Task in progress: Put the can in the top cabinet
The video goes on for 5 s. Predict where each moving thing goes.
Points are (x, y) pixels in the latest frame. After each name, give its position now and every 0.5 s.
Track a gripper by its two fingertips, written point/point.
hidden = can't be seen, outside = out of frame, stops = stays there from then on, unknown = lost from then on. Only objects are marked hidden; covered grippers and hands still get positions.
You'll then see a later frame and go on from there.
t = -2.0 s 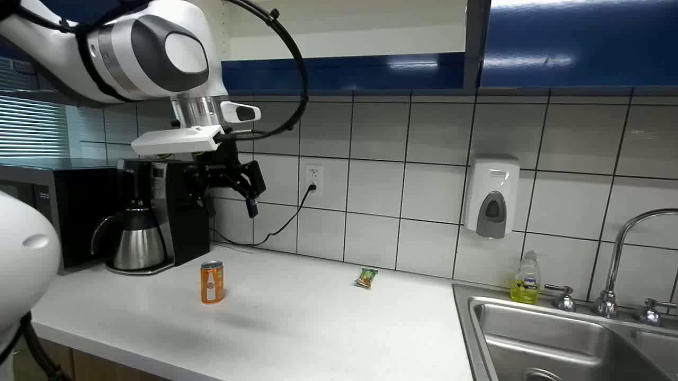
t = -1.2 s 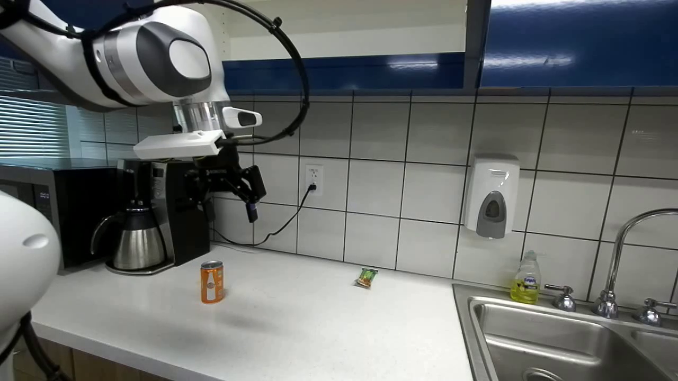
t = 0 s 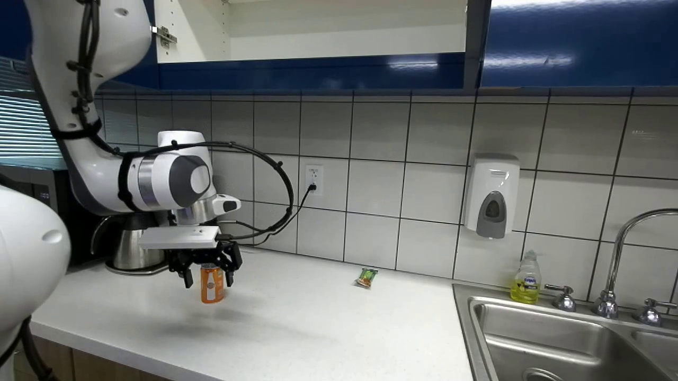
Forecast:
orange soda can: (212, 283) (212, 283) (212, 283) (212, 283) (212, 283) (212, 283) (212, 283) (212, 282) (218, 280) (219, 279) (226, 279)
gripper: (229, 283)/(191, 286) (222, 298)/(185, 301) (228, 280)/(194, 284) (216, 285)/(183, 288) (216, 289)/(185, 291) (221, 290)/(192, 293) (223, 290)/(195, 292) (227, 288)/(199, 290) (226, 288)/(208, 290) (227, 288)/(209, 289) (233, 288)/(215, 289)

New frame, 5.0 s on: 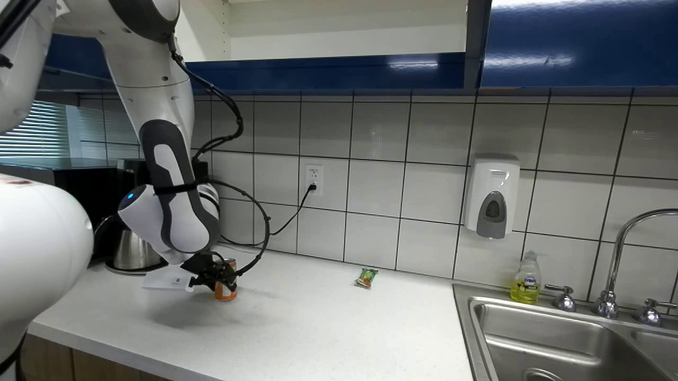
orange soda can: (226, 279) (221, 271) (210, 249) (198, 220) (191, 184) (190, 143) (192, 109) (195, 70) (199, 41) (208, 30) (219, 22)
gripper: (233, 288)/(215, 289) (229, 280)/(211, 281) (218, 259)/(199, 261) (206, 229)/(186, 230) (198, 193)/(178, 194) (199, 152)/(179, 155) (202, 117)/(182, 122) (206, 79)/(187, 84) (210, 48)/(191, 54) (215, 28)/(197, 35) (228, 25)/(210, 32)

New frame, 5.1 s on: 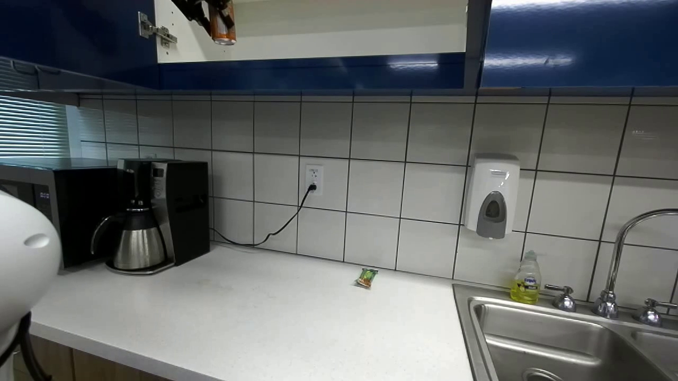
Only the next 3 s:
orange soda can: (221, 20) (233, 30) (245, 40) (251, 45) stops
gripper: (232, 26)/(215, 34) (249, 33)/(232, 40) (257, 45)/(241, 51) (260, 55)/(245, 61) (262, 52)/(239, 60) (245, 40)/(221, 47) (214, 29)/(187, 39)

